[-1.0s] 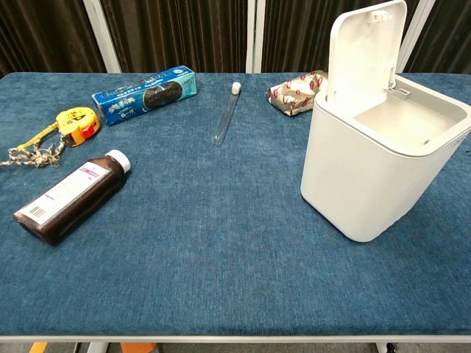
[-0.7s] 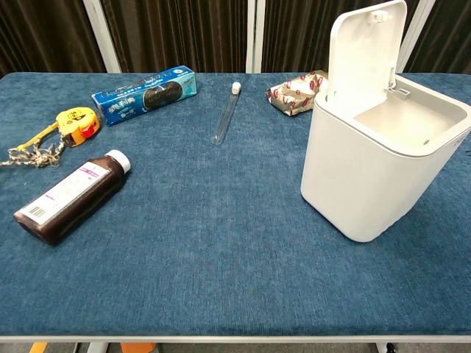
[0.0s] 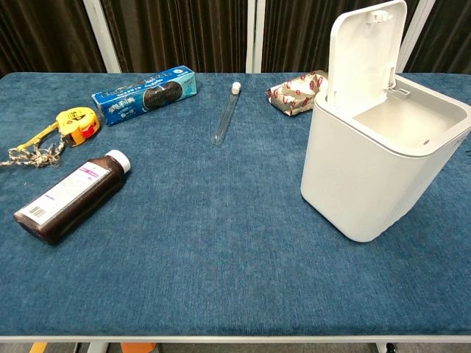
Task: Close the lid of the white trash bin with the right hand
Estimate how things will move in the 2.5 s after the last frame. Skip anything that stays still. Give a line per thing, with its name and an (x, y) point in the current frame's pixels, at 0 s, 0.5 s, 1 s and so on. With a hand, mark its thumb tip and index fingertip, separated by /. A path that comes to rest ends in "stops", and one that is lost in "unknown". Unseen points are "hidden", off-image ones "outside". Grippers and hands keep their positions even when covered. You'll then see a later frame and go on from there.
white trash bin lid: (366, 57) (366, 57) (366, 58) (381, 63) (395, 97) (394, 109)
right hand: outside outside (419, 10)/(334, 7) (460, 26)/(372, 23) (469, 87)/(392, 83) (470, 107)/(392, 102)

